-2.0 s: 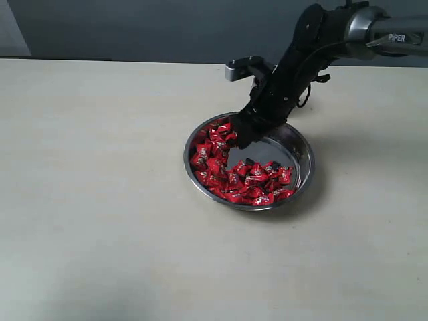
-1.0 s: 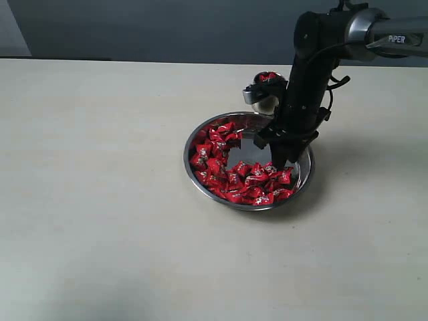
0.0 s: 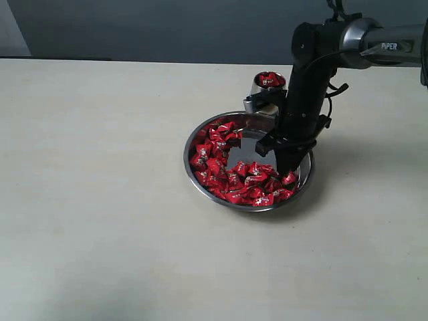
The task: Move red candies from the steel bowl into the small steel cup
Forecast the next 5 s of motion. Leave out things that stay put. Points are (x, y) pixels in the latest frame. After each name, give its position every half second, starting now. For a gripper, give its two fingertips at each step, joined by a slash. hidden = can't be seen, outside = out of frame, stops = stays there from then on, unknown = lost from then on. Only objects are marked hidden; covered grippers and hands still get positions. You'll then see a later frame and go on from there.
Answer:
red wrapped candy: (289, 178) (275, 122) (271, 96) (269, 80) stops
robot's right gripper: (279, 176)/(286, 172) (267, 123)/(275, 119) (261, 66)/(269, 61) (259, 75)/(267, 70) (259, 80)/(269, 74) (261, 82)/(271, 77) (259, 84)/(274, 76) (257, 66)/(276, 56) (259, 100)/(278, 93) (255, 128)/(274, 123) (256, 146)/(275, 142)

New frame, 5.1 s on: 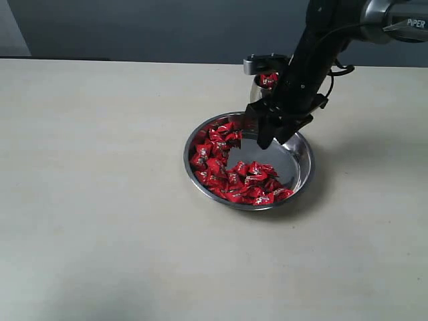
red wrapped candy: (259, 170) (259, 170) (259, 169) (259, 166) (261, 157) (261, 127) hidden (269, 72) (269, 75) stops
red wrapped candy: (268, 171) (269, 172) (268, 174) (263, 175) (259, 171) stops
robot's right gripper: (256, 147)/(275, 142) (249, 170)/(269, 164) (257, 181)/(277, 173) (269, 174)/(275, 171) (266, 170)/(272, 167) (263, 140)/(263, 140) (267, 80)/(267, 80) (269, 69)/(269, 69) (267, 70)/(267, 70) (268, 75)/(274, 73) (268, 76)/(275, 74)

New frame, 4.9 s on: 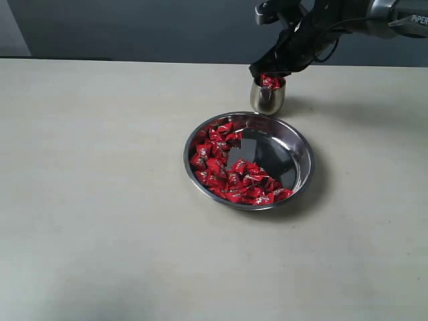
robot's right gripper: (268, 76)/(275, 73) (268, 86)/(275, 84) (249, 131)/(255, 129) (249, 166)/(265, 158) (248, 180)/(264, 173) (252, 171)/(255, 170) (250, 170)/(258, 167) (246, 170)/(259, 164) stops

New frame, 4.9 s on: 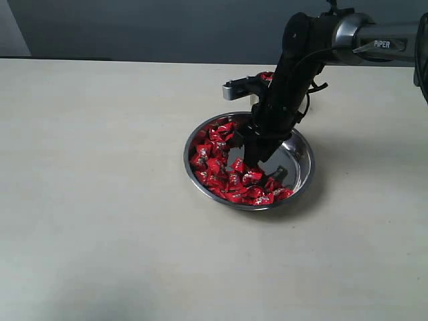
red wrapped candy: (252, 177) (252, 177) (252, 178) hidden hidden (245, 172) (244, 170) (242, 167) (243, 164) (243, 162) (245, 135)
red wrapped candy: (253, 170) (253, 170) (253, 170) hidden hidden hidden hidden (262, 168) (262, 167) (262, 166) (260, 162)
robot's right gripper: (244, 167)/(258, 161) (242, 170)/(255, 164) (246, 172)/(260, 166) (237, 189)/(251, 181) (243, 195)/(255, 187) (246, 189)/(252, 186) (247, 180)/(251, 177) (242, 180)/(253, 173) (239, 174)/(250, 167) (248, 171)/(249, 170) (246, 144)/(247, 143)

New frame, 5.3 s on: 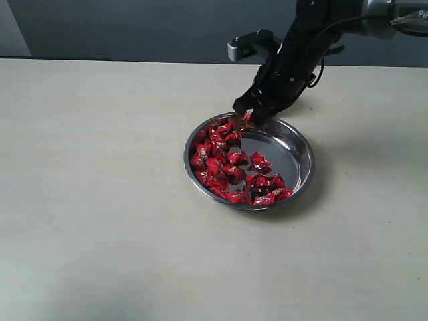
red wrapped candy: (249, 116) (274, 70) (269, 79) stops
robot's right gripper: (252, 126)/(253, 126) (269, 67)/(270, 66) (270, 73)/(270, 73) (264, 77)/(275, 74) (264, 73)/(275, 70) (272, 41)/(273, 41) (271, 71)/(271, 71) (257, 139)/(274, 134) (250, 163)/(265, 157) (250, 164)/(263, 159) (253, 162)/(260, 159)

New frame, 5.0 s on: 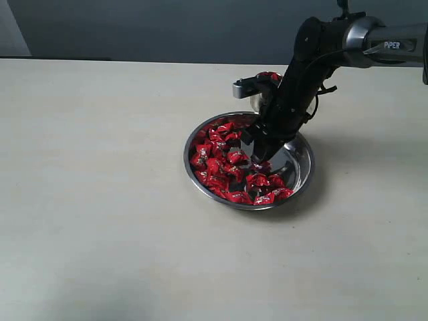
red wrapped candy: (261, 165) (256, 145) (267, 64) (267, 78) stops
robot's right gripper: (253, 162)/(260, 159) (253, 144)/(253, 144) (262, 62)/(262, 62) (263, 73)/(263, 72) (266, 78)/(276, 74) (275, 37)/(279, 35) (304, 20)/(305, 20) (364, 137)/(364, 137) (395, 126)/(396, 126) outside outside

